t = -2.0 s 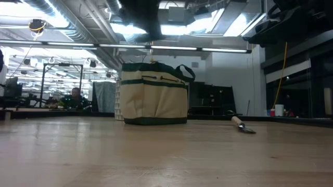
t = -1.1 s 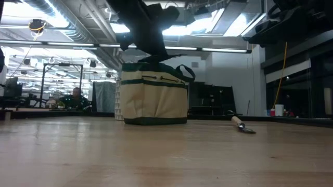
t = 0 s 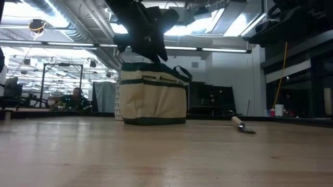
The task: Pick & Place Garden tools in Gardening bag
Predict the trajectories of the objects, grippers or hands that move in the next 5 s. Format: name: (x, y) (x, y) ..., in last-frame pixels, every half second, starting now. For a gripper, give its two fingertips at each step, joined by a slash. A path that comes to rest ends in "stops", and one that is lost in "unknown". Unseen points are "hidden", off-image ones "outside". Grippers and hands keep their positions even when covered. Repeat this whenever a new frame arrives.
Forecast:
robot's left gripper: (159, 62)/(165, 60) (166, 58)/(173, 54) (186, 43)/(191, 37) (201, 46)/(206, 42) (178, 14)/(180, 10) (163, 14)/(167, 10) (163, 17)/(168, 13) (163, 17)/(168, 12) (163, 19)/(168, 14) (162, 25)/(167, 22) (162, 26)/(167, 22)
robot's right gripper: (261, 35)/(249, 40) (261, 35)/(249, 40) (261, 35)/(249, 40) (261, 35)/(249, 40) (261, 35)/(249, 40) (262, 34)/(250, 39) (254, 71)/(243, 69) (244, 105)/(232, 97) (241, 120)/(228, 111) (247, 122)/(232, 117) (240, 110)/(224, 104)

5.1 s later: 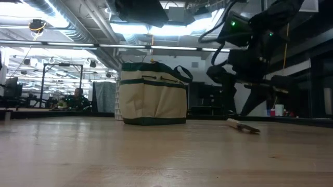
wooden-handled garden trowel: (242, 126) (237, 125) (232, 122) (222, 106) (202, 58) (197, 49) (192, 39) (187, 35) (174, 35) stops
robot's left gripper: (162, 26)/(167, 22) (162, 26)/(166, 22) (158, 30)/(163, 26) (153, 26)/(156, 23) (163, 20)/(170, 15) (168, 22)/(174, 17) (170, 19)/(174, 16) (172, 17)/(172, 17) (159, 13)/(159, 13) stops
robot's right gripper: (240, 114)/(223, 108) (247, 128)/(231, 124) (238, 123)/(234, 123) (227, 110)/(224, 110) (200, 56)/(200, 55) (191, 35)/(191, 34) (190, 33)/(190, 32) (190, 33)/(190, 33) (218, 37)/(215, 39) (266, 36)/(256, 44) (318, 9)/(292, 22)

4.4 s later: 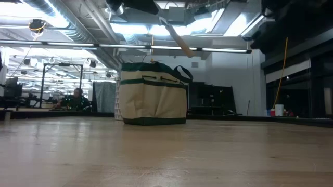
wooden-handled garden trowel: (172, 33) (174, 32) (175, 32) (166, 34) (155, 40) (149, 51) (149, 60) hidden hidden hidden hidden
robot's left gripper: (157, 13)/(157, 13) (156, 13)/(156, 13) (156, 15)/(156, 15) (155, 14)/(155, 14) (147, 16)/(147, 16) (141, 39)/(141, 39) (143, 43)/(143, 43) (142, 43)/(145, 41) (142, 42)/(146, 41) (155, 29)/(156, 27) (134, 8)/(131, 3)
robot's right gripper: (260, 38)/(251, 45) (314, 12)/(290, 25) (317, 10)/(292, 24) stops

